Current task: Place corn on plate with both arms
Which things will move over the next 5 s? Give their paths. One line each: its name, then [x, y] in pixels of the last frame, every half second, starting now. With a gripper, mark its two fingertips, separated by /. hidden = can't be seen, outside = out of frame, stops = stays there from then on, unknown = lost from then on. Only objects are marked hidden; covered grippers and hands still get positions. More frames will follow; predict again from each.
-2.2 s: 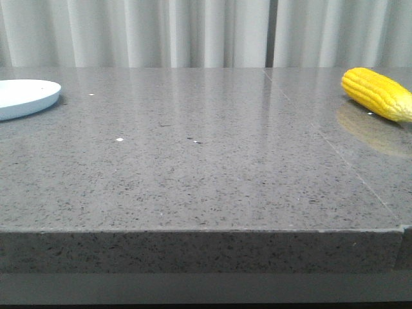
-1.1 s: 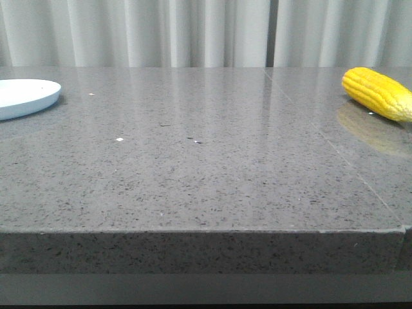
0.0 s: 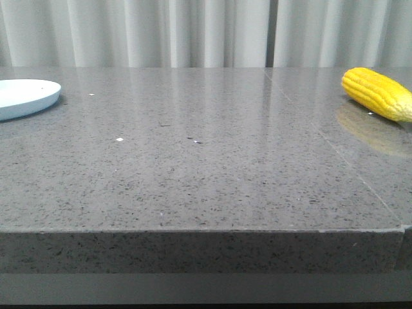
light blue plate: [5, 100] [5, 100] [5, 100] [5, 100] [5, 100] [6, 99] [9, 99] [11, 98] [92, 75] [141, 76] [162, 97]
robot's left gripper: outside outside outside outside outside outside outside outside [26, 16]/[27, 16] [124, 55]/[125, 55] [111, 63]/[136, 61]

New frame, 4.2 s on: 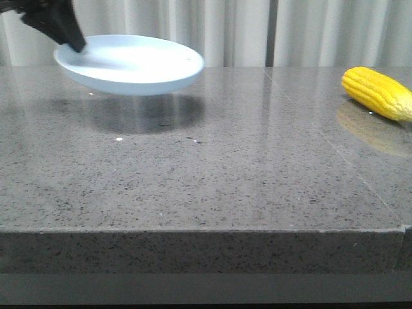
light blue plate: [129, 65] [150, 85] [171, 106] [184, 118] stops
yellow corn cob: [379, 94] [379, 94] [379, 94] [379, 94] [379, 94] [379, 94] [378, 93] [378, 92] [378, 90] [271, 22] [210, 81]
robot's left gripper: [81, 24]/[81, 24] [133, 68]/[137, 67] [102, 15]/[129, 14] outside outside outside stops
robot's right gripper: outside outside outside outside outside outside [398, 62]/outside [355, 92]/[400, 91] [362, 102]/[389, 102] [246, 35]/[273, 36] [182, 93]/[213, 98]

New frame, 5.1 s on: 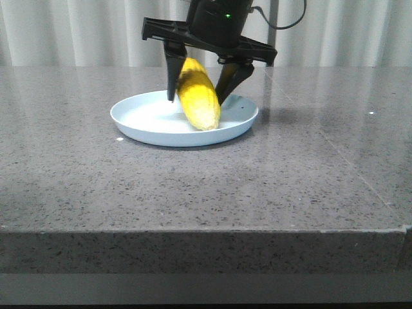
yellow corn cob: [198, 94] [192, 95] [186, 97] stops
robot's right gripper: [178, 97]/[216, 103] [192, 29]/[240, 34] outside outside outside outside outside stops

